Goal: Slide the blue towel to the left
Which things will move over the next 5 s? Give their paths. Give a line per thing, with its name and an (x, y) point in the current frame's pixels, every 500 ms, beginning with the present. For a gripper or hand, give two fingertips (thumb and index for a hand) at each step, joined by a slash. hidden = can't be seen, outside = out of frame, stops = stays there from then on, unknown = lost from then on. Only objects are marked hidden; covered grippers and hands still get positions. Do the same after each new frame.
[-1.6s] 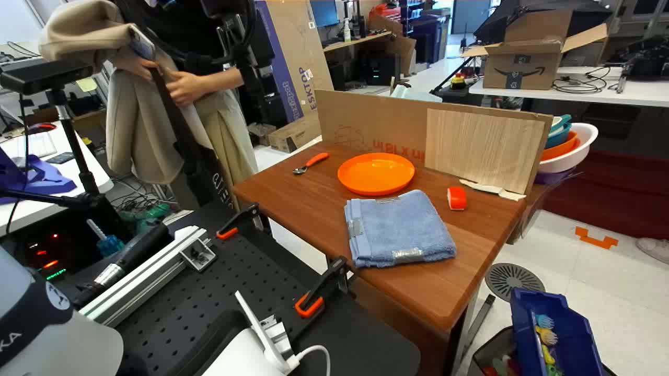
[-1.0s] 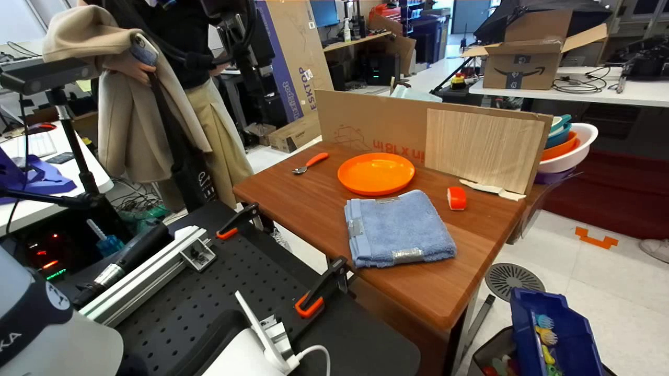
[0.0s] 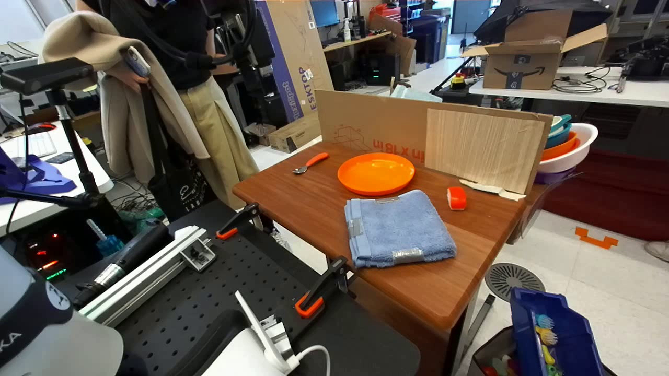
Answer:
hand on the left: (133, 64)/(148, 80) (139, 67)/(155, 83) (146, 71)/(161, 85) (150, 68)/(166, 83) (156, 72)/(171, 88) (191, 75)/(205, 91) (220, 69)/(235, 85) (221, 60)/(235, 76) (211, 51)/(225, 65) (206, 50)/(221, 64) (204, 51)/(220, 66)
gripper: (272, 92)/(255, 89) (272, 92)/(255, 89) (272, 92)/(255, 89) (272, 92)/(255, 89) (272, 92)/(255, 89) (272, 92)/(255, 89) (272, 92)/(255, 89) (272, 92)/(255, 90) (278, 105)/(257, 101) (295, 137)/(265, 130) (340, 162)/(298, 149)

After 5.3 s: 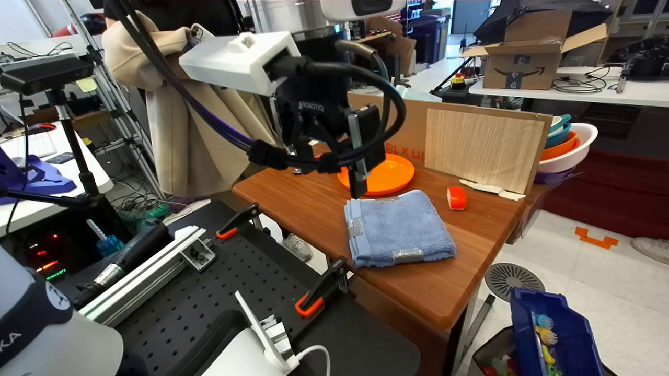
hand on the left: (203, 51)/(217, 66) (205, 51)/(219, 65) (216, 51)/(230, 65) (226, 50)/(240, 65) outside outside outside (227, 63)/(241, 80) (210, 64)/(225, 79) (194, 65)/(209, 77) (194, 65)/(209, 77)
gripper: (359, 195)/(312, 174) (376, 203)/(329, 179) (377, 204)/(329, 179) (377, 204)/(329, 179) (377, 204)/(329, 179) (377, 204)/(329, 179) (378, 201)/(330, 177) (398, 185)/(350, 164) (422, 204)/(375, 181) (433, 234)/(389, 206) (431, 237)/(390, 212)

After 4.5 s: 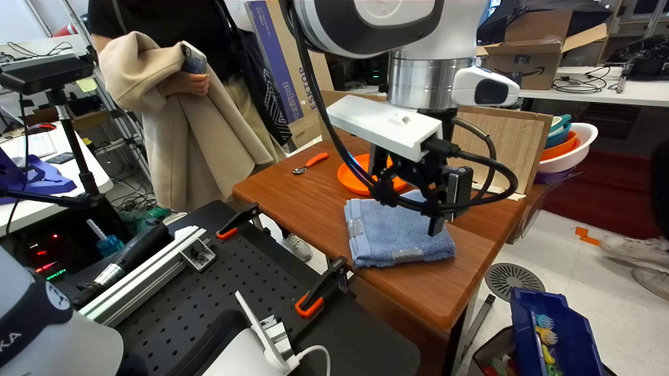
blue towel: (398, 230) (398, 230) (397, 230) (396, 231) (384, 226) (364, 220) (347, 214) (334, 209) (323, 205) (317, 204) (314, 204)
orange plate: (376, 173) (376, 173) (376, 173) (376, 173) (375, 171) (369, 167) (361, 163) (351, 160) (344, 158) stops
hand on the left: (194, 65)/(209, 77) (194, 65)/(209, 77) (194, 65)/(209, 77) (194, 65)/(209, 77) (197, 68)/(211, 80) (205, 73)/(218, 84) outside outside outside outside outside
gripper: (433, 233)/(388, 206) (432, 237)/(390, 211) (428, 249)/(390, 224) (423, 251)/(386, 228) (411, 244)/(375, 225) (391, 240)/(357, 225) (373, 234)/(340, 222) (359, 225)/(329, 216) (349, 222)/(319, 213) (341, 218)/(312, 210) (336, 203)/(306, 196)

